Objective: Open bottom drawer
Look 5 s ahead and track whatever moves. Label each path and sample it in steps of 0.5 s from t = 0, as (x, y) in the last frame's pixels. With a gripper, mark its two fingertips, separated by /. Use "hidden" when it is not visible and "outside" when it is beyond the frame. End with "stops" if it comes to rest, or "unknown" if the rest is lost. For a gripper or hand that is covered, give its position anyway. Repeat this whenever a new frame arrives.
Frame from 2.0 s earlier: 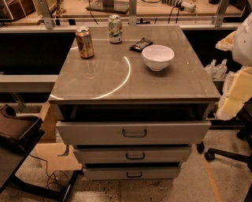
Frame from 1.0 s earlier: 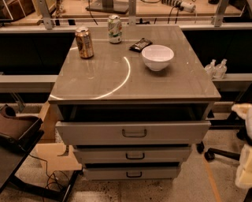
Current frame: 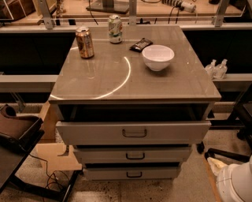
robot gripper: (208, 159)/(216, 200) (204, 157)/(209, 200) (184, 155)/(188, 200) (160, 153)/(163, 200) (151, 150)/(150, 200) (152, 150)/(150, 200) (156, 155)/(153, 200) (163, 170)/(159, 200) (165, 183)/(161, 200) (163, 192)/(161, 200) (161, 194)/(161, 200)

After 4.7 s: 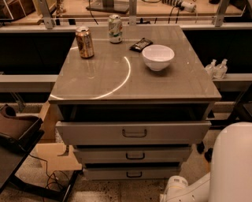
robot gripper: (162, 195)/(161, 200) (159, 193)/(159, 200) (154, 187)/(154, 200) (149, 182)/(150, 200) (146, 178)/(147, 200) (144, 175)/(145, 200) (141, 174)/(142, 200) (139, 173)/(141, 200) (138, 172)/(139, 200) (137, 172)/(138, 200) (137, 172)/(136, 200)

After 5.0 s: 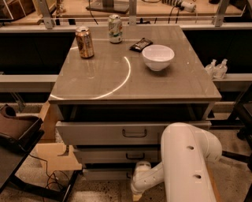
grey drawer with black handle: (132, 173) (132, 177) (132, 178) stops
robot gripper: (137, 172)/(136, 200) (136, 182)/(135, 197) (136, 185)/(135, 195) (136, 186)/(135, 194) (136, 187)/(136, 195) (137, 188)/(137, 196) (137, 189)/(137, 196) (137, 194)/(137, 200) (138, 199)/(138, 200) (138, 200)/(138, 200) outside

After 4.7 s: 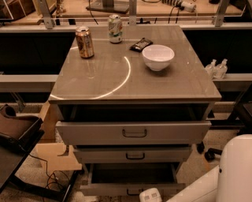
robot gripper: outside outside outside (161, 187)/(162, 193) (159, 180)/(159, 186) (157, 174)/(158, 181) (157, 174)/(157, 180) (157, 176)/(157, 182) (158, 180)/(159, 186) (159, 183)/(160, 189) (160, 187)/(161, 193)

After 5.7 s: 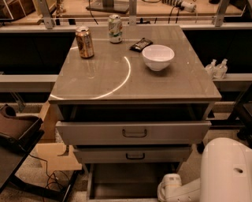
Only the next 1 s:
robot gripper: (161, 193)/(162, 198) (162, 197)/(163, 200) (162, 199)/(163, 200)

